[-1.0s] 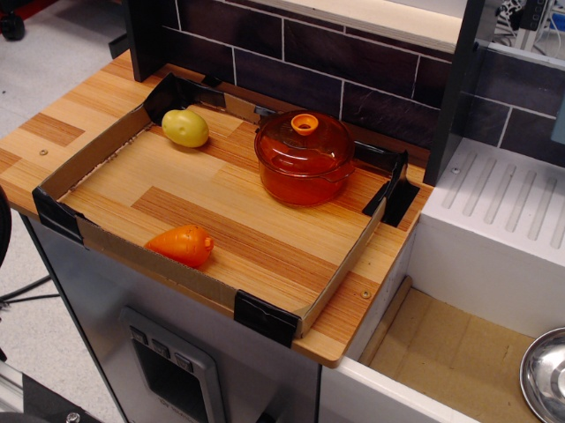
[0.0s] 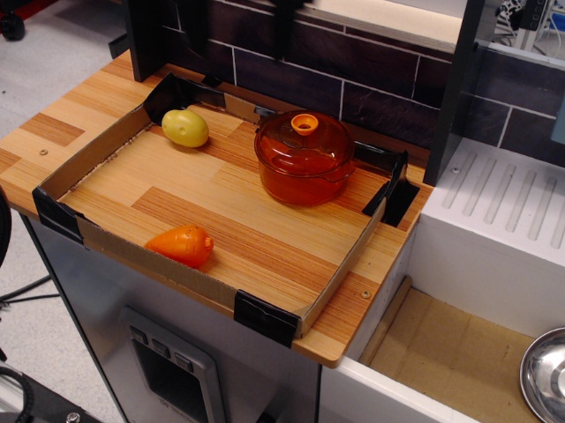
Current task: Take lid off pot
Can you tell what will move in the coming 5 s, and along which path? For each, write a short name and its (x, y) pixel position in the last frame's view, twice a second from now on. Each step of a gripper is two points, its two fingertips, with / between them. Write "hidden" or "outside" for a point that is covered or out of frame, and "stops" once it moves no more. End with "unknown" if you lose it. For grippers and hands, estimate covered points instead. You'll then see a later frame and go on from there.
orange transparent pot lid: (305, 143) (305, 143) (305, 143) (305, 143) (305, 143) (303, 131) (292, 56) (214, 88) (125, 112) (120, 141) (133, 184)
black robot gripper: (200, 51)/(280, 59) (256, 98)/(331, 108) (280, 124)/(349, 134) (269, 123)/(334, 132) (282, 130)/(334, 138) (284, 119)/(320, 123) (269, 42)/(309, 43) (188, 73)/(227, 74) (97, 98)/(133, 100) (96, 126)/(130, 131) (97, 133)/(140, 142)

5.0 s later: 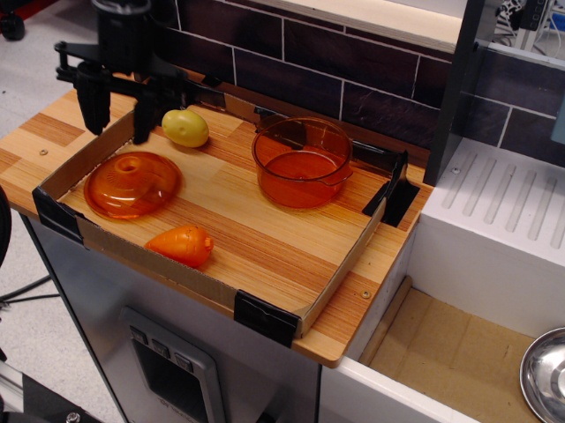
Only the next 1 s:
black robot gripper: (97, 133)/(140, 142) (96, 131)/(154, 147) (103, 86)/(174, 94)

